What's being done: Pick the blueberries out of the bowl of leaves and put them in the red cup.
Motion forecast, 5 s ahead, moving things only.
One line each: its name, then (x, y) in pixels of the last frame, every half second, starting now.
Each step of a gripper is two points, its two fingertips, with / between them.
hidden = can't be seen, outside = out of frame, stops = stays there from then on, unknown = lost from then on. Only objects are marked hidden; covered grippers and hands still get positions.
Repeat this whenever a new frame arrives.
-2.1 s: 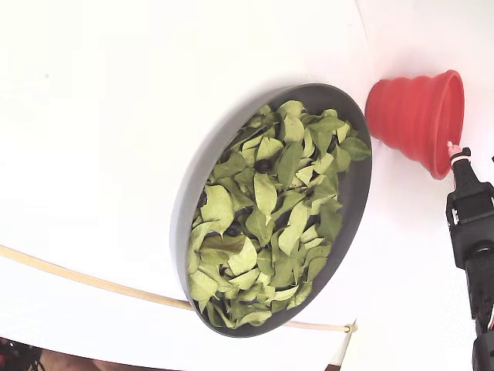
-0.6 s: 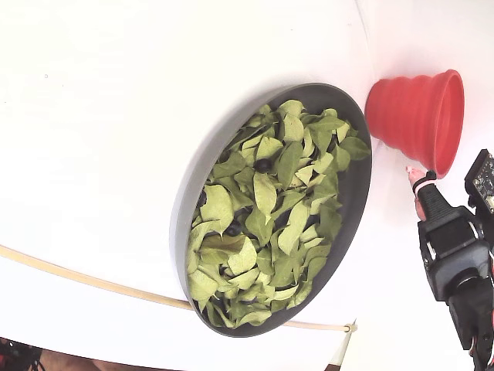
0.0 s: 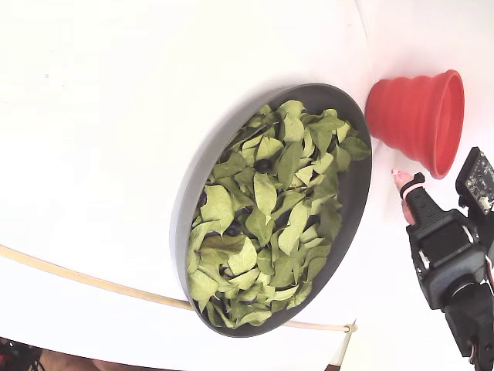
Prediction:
gripper: (404, 194)/(401, 183) (401, 201)/(398, 191) (377, 215)/(373, 205) (361, 225)/(357, 215) (342, 236)/(337, 227) (321, 250)/(315, 242) (307, 261)/(300, 254) (306, 257)/(299, 249) (277, 260)/(270, 251) (261, 257)/(253, 247) (256, 245)/(248, 235)

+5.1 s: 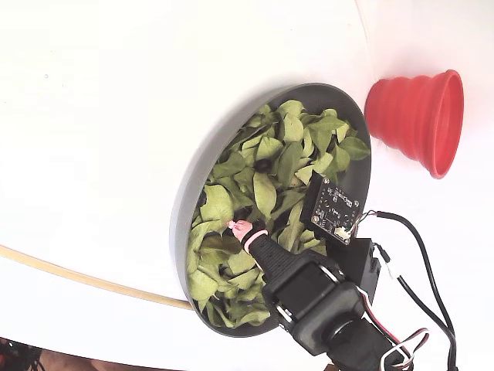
brownish-green leaf: (221, 248) (222, 250) (225, 254) (225, 253) (225, 253) (228, 254) (235, 259) (260, 253) (281, 253) (293, 260) (309, 265)
gripper: (256, 244)/(248, 234) (245, 240)/(238, 231) (243, 237)/(236, 227) (241, 238)/(233, 228) (235, 240)/(231, 235) (247, 234)/(243, 229) (251, 238)/(248, 234) (273, 230)/(270, 226) (293, 228)/(290, 224) (298, 238)/(296, 234) (308, 248)/(305, 245)

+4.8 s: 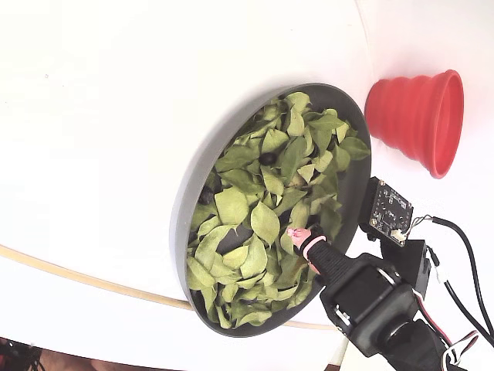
brownish-green leaf: (297, 267) (326, 263) (347, 259) (383, 249) (418, 239) (448, 228) (442, 216) (445, 204) (443, 195) (443, 184) (439, 176)
gripper: (306, 245)/(304, 242) (332, 242)/(330, 238) (354, 238)/(352, 235) (394, 227)/(392, 222) (424, 221)/(424, 216) (458, 213)/(457, 209) (454, 201)/(453, 197) (455, 192)/(454, 188) (453, 186)/(452, 182) (453, 176)/(452, 172) (453, 170)/(452, 165)

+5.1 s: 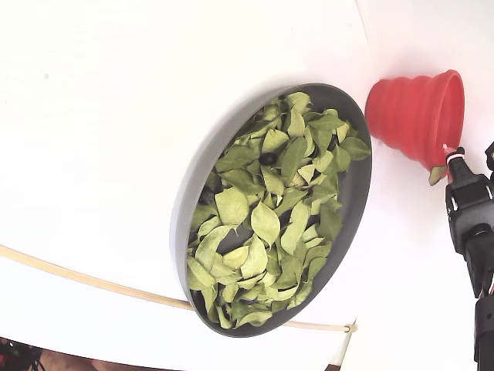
red cup: (419, 120) (418, 124) (418, 130) (419, 128) (420, 121) stops
gripper: (453, 170)/(451, 161) (447, 171)/(445, 159) (423, 182)/(421, 171) (442, 180)/(440, 169) (468, 188)/(467, 176) (450, 189)/(449, 177) (437, 195)/(436, 183) (421, 203)/(419, 192) (402, 211)/(400, 199) (398, 220)/(397, 208) (372, 229)/(370, 218)

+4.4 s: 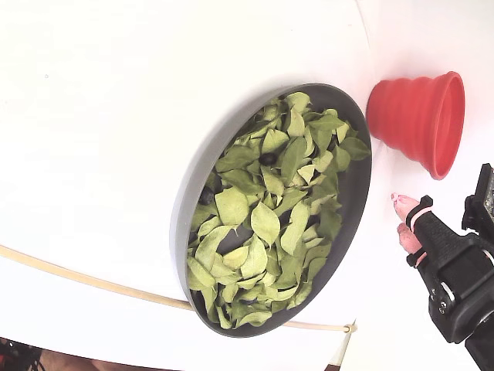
gripper: (397, 219)/(395, 207) (381, 227)/(379, 215) (365, 234)/(362, 222) (336, 243)/(332, 231) (308, 254)/(304, 243) (302, 247)/(297, 235) (273, 247)/(267, 235) (252, 244)/(245, 231) (238, 238)/(232, 224) (233, 227)/(227, 213) (223, 229)/(217, 214)

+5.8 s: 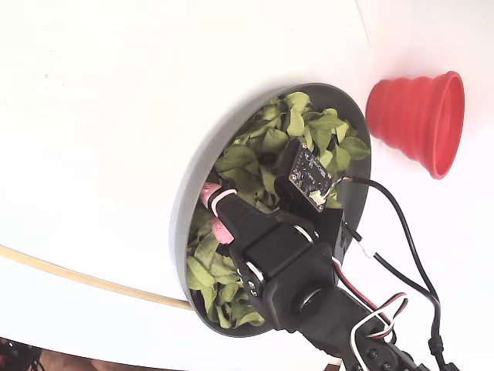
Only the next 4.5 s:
gripper: (217, 216)/(212, 201) (216, 213)/(211, 202) (214, 213)/(211, 208) (219, 211)/(218, 209) (224, 220)/(223, 219) (231, 223)/(230, 221) (244, 219)/(244, 217) (248, 219)/(243, 212) (254, 217)/(248, 208) (240, 220)/(234, 210)

